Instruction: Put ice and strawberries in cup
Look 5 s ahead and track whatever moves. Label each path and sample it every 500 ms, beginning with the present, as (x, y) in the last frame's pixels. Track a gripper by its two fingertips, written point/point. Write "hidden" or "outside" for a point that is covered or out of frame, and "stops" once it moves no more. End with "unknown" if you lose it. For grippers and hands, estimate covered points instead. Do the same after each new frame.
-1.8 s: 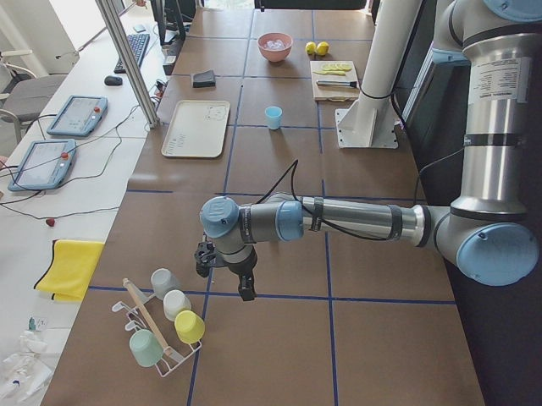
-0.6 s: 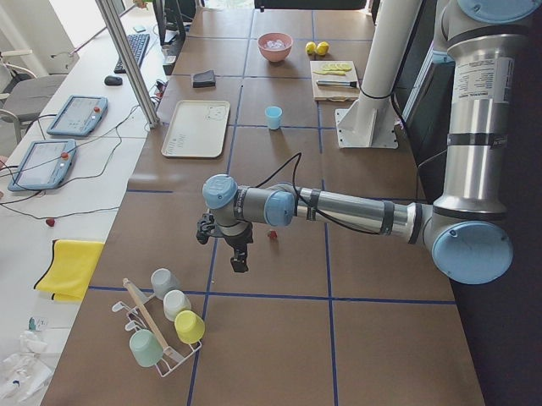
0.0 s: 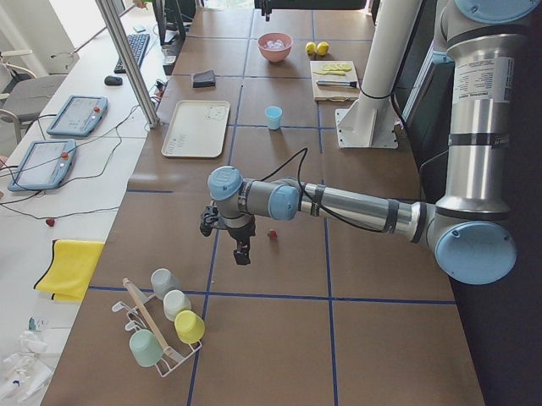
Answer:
robot's left gripper: (247, 262)/(253, 237) (249, 256)/(254, 230) (249, 255)/(254, 229) stops
robot's right gripper: (267, 22)/(263, 17) (279, 33)/(274, 27) (281, 42)/(274, 36) (282, 43)/(274, 37) (283, 43)/(276, 37) (284, 43)/(276, 38) (283, 44)/(277, 39) (281, 43)/(279, 41) (282, 40)/(279, 38) (282, 35)/(279, 34) (271, 45)/(269, 43)

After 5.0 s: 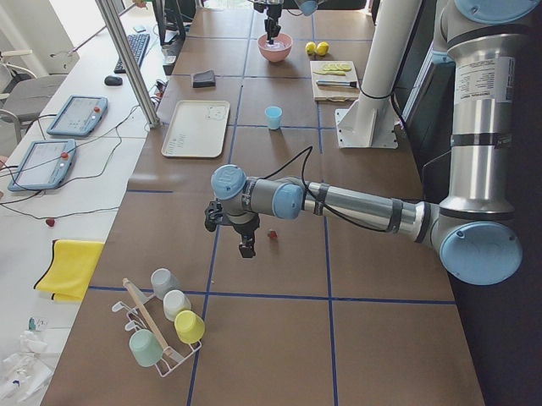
clear ice cube: (270, 42) (269, 71) (268, 90) hidden hidden hidden hidden hidden hidden hidden hidden
robot's right gripper: (271, 45)/(269, 43) (270, 75)/(269, 73) (268, 97)/(268, 95) (273, 107)/(272, 105) (274, 108)/(272, 102) (265, 89)/(263, 83) (258, 63)/(258, 57) (262, 46)/(262, 39) (273, 43)/(274, 35) stops

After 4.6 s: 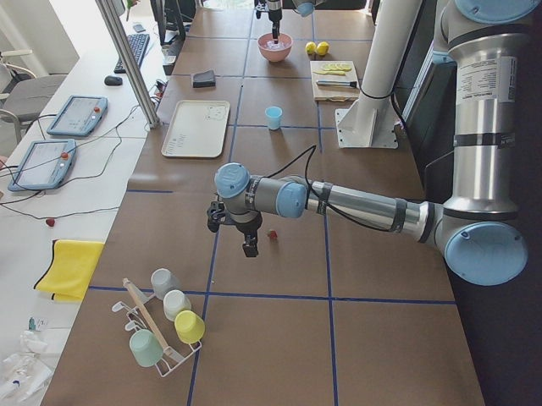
clear ice cube: (275, 46) (275, 46) (275, 46) (275, 46) (275, 46) (275, 46) (275, 44) (273, 39) (270, 52) (268, 80) (270, 104)
robot's right gripper: (277, 44)/(278, 36) (276, 44)/(277, 37) (276, 47)/(277, 40) (276, 47)/(276, 42) (276, 47)/(277, 43) (277, 47)/(277, 43) (277, 46)/(277, 44) (277, 38)/(278, 36) (269, 49)/(269, 48) (269, 84)/(270, 82) (270, 106)/(271, 104)

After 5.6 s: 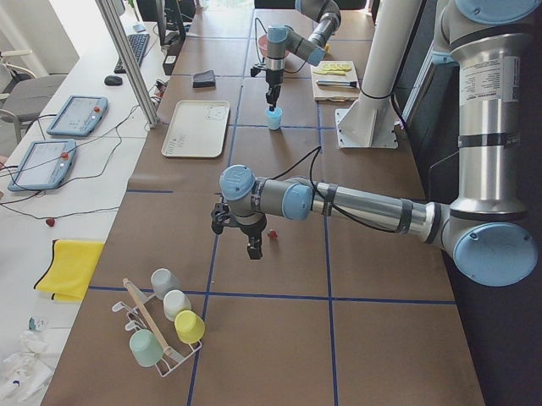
robot's right gripper: (272, 111)/(273, 109) (269, 103)/(273, 98) (257, 69)/(264, 64) (258, 50)/(262, 44) (267, 45)/(266, 36) (269, 46)/(268, 37) (269, 47)/(269, 39) (269, 47)/(270, 40) (269, 47)/(270, 42) (269, 46)/(269, 43) (269, 39)/(269, 36)

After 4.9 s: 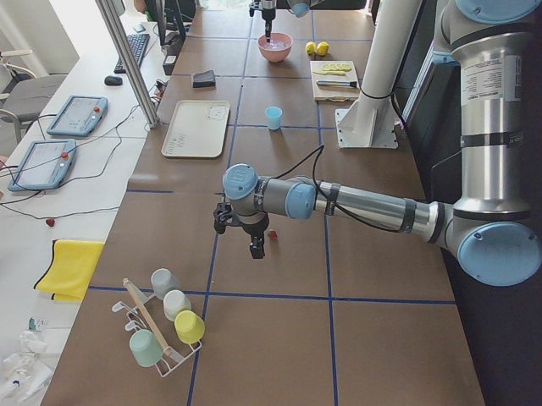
clear ice cube: (268, 42) (265, 47) (263, 57) (266, 77) (268, 98) hidden hidden hidden hidden hidden hidden
robot's left gripper: (262, 254)/(264, 228) (262, 254)/(264, 228) (262, 254)/(264, 228) (262, 255)/(265, 229) (263, 255)/(265, 229) (263, 256)/(265, 230) (263, 256)/(264, 230) (266, 246)/(266, 225) (270, 236)/(273, 218) stops
robot's right gripper: (269, 42)/(269, 39) (264, 37)/(265, 35) (265, 62)/(266, 59) (269, 93)/(271, 90) (269, 107)/(271, 104) (270, 110)/(272, 106) (266, 102)/(272, 96) (261, 76)/(266, 70) (260, 66)/(263, 60) stops

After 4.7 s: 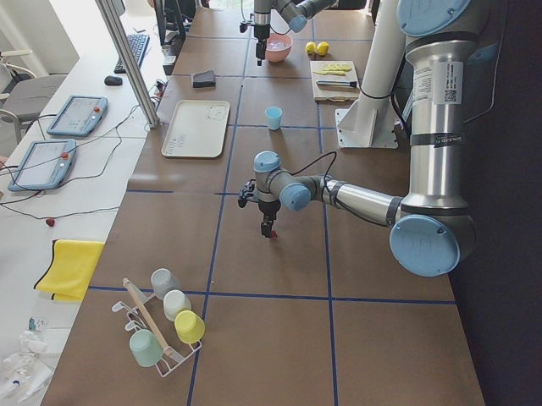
red strawberry: (273, 234) (273, 234) (273, 234) (273, 229) (274, 222) hidden hidden hidden hidden hidden hidden
robot's left gripper: (269, 236)/(275, 220) (270, 240)/(275, 224) (272, 242)/(276, 227) (273, 238)/(275, 232) (275, 212)/(276, 205) (270, 164)/(269, 158) (271, 131)/(270, 125) (271, 119)/(270, 113) (276, 115)/(275, 109) (275, 112)/(274, 107) (275, 114)/(274, 103)
robot's right gripper: (259, 66)/(263, 60) (259, 66)/(263, 60) (259, 66)/(263, 60) (259, 66)/(263, 60) (260, 64)/(264, 58) (260, 58)/(264, 53) (260, 55)/(263, 49) stops

